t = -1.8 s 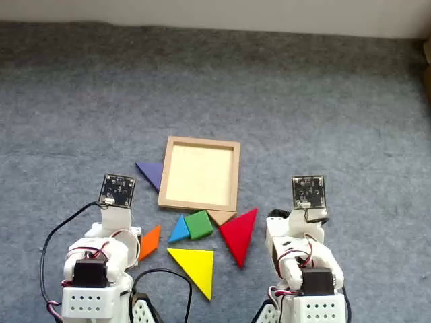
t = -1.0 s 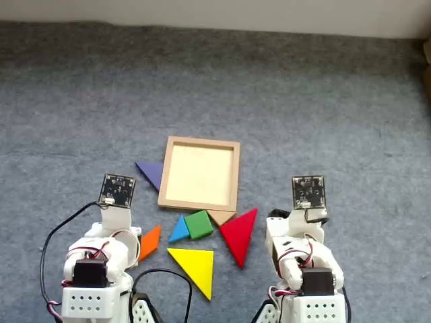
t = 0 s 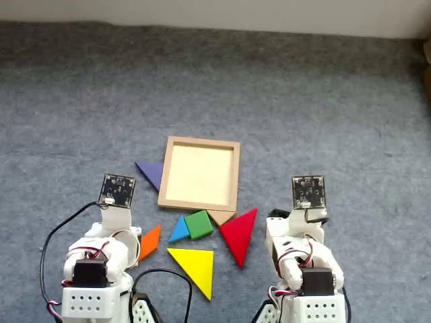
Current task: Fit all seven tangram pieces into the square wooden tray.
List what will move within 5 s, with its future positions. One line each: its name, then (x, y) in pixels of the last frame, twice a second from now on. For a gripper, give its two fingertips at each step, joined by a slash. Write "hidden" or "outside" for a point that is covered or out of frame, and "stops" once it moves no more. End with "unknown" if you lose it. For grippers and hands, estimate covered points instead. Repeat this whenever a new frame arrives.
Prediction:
large red triangle: (240, 234) (240, 234) (240, 234) (240, 234) (240, 234) (240, 234) (246, 229) (260, 218) (274, 212) (275, 210) (275, 208)
right gripper: (287, 227)/(294, 227) (293, 228)/(299, 228) (280, 218)/(287, 217) (247, 222)/(258, 221) (228, 230)/(252, 228) (225, 233)/(258, 231) (231, 231)/(262, 231) (246, 219)/(276, 221) (259, 209)/(288, 215) (260, 204)/(288, 214) (261, 200)/(288, 213)

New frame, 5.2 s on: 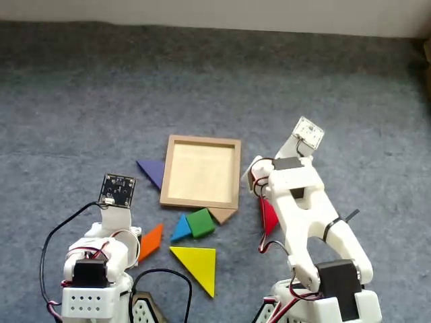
large red triangle: (275, 208) (275, 208) (275, 208) (277, 211) (280, 214) (281, 201) (254, 160) (206, 97) (181, 57) (176, 49) (176, 49)
right gripper: (261, 199)/(288, 213) (261, 200)/(288, 214) (262, 203)/(288, 218) (263, 205)/(289, 219) (266, 207)/(292, 221) (267, 195)/(292, 210) (248, 179)/(270, 185) (218, 167)/(233, 165) (214, 167)/(227, 165) (219, 191)/(231, 188) (211, 240)/(224, 234)

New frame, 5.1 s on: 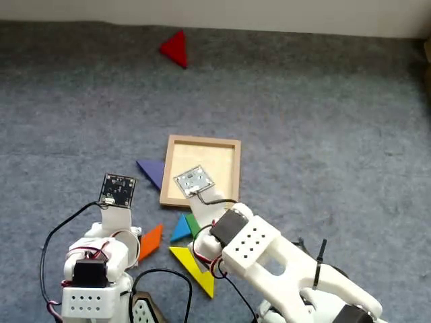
large yellow triangle: (199, 264) (199, 265) (198, 265) (197, 266) (197, 266) hidden hidden (201, 260) (207, 248) (212, 236) (217, 225)
square wooden tray: (201, 172) (201, 172) (201, 172) (201, 172) (201, 172) (201, 172) (201, 172) (201, 172) (202, 168) (202, 164) (202, 160)
green square: (200, 223) (200, 223) (200, 223) (200, 223) (200, 223) (200, 223) (200, 222) (201, 221) (200, 216) (199, 211) (198, 205)
small blue triangle: (182, 229) (182, 229) hidden hidden hidden hidden hidden (181, 229) (179, 222) (178, 216) (176, 209)
right gripper: (209, 250)/(222, 244) (195, 268)/(215, 255) (189, 273)/(213, 255) (188, 273)/(213, 256) (187, 271)/(213, 256) (187, 274)/(212, 259) (189, 271)/(213, 257) (192, 266)/(215, 252) (202, 256)/(222, 245) (212, 245)/(229, 238) (222, 234)/(235, 230)

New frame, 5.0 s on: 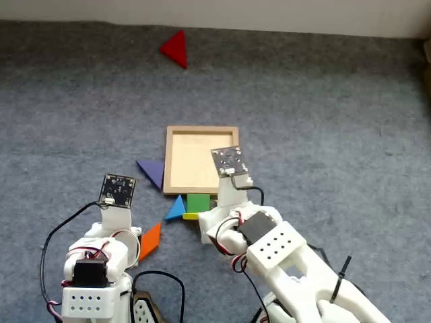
large yellow triangle: (217, 225) (226, 228) (236, 232) (240, 233) (240, 233) (240, 233) (239, 233) (239, 233) hidden hidden hidden
right gripper: (222, 234)/(235, 230) (228, 230)/(242, 226) (235, 226)/(249, 222) (234, 230)/(252, 222) (229, 239)/(253, 226) (226, 245)/(254, 227) (227, 245)/(253, 226) (227, 245)/(253, 224) (227, 244)/(252, 222) (225, 241)/(251, 221) (224, 239)/(250, 219)

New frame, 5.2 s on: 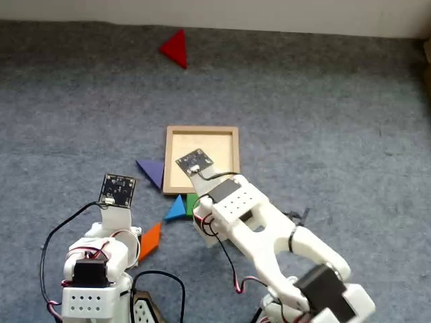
large yellow triangle: hidden (234, 223) (224, 218) (224, 218) (224, 218) (224, 218) (224, 218) (222, 215) (222, 213) stops
right gripper: (224, 238)/(250, 219) (220, 232)/(246, 215) (215, 220)/(242, 205) (216, 221)/(247, 208) (215, 225)/(245, 210) (214, 227)/(243, 211) (215, 227)/(239, 211) (214, 224)/(237, 208) (213, 221)/(237, 206) stops

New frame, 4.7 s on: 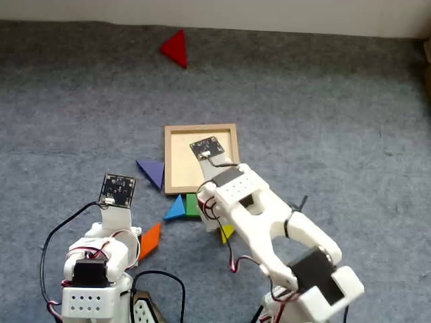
large yellow triangle: (223, 211) (223, 211) (221, 210) (205, 177) (193, 160) (189, 152) (192, 152) (190, 152) (185, 154) (181, 156) hidden
right gripper: (211, 219)/(238, 206) (211, 218)/(238, 206) (210, 216)/(236, 204) (194, 183)/(221, 171) (183, 166)/(209, 154) (178, 155)/(204, 143) (183, 152)/(210, 140) (186, 159)/(212, 146) (179, 166)/(203, 152) (174, 172)/(199, 157) (180, 178)/(205, 163)

